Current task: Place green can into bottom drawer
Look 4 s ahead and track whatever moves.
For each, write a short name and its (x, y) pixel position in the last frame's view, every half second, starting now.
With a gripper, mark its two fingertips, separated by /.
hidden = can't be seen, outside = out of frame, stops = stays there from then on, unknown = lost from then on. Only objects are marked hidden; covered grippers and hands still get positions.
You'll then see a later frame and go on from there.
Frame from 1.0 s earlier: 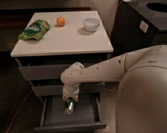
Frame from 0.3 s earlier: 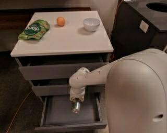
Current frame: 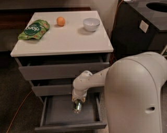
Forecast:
green can: (78, 106) (78, 107) (78, 108) (79, 110) (79, 111) (80, 112) (80, 114) (80, 114) (79, 115)
robot gripper: (74, 101)/(83, 102) (74, 102)/(83, 103) (74, 104)/(83, 105) (75, 106)/(83, 106) (75, 107)/(83, 108) (76, 109)/(84, 109) (77, 110)/(85, 110) (77, 111)/(85, 111) (75, 111)/(85, 112)

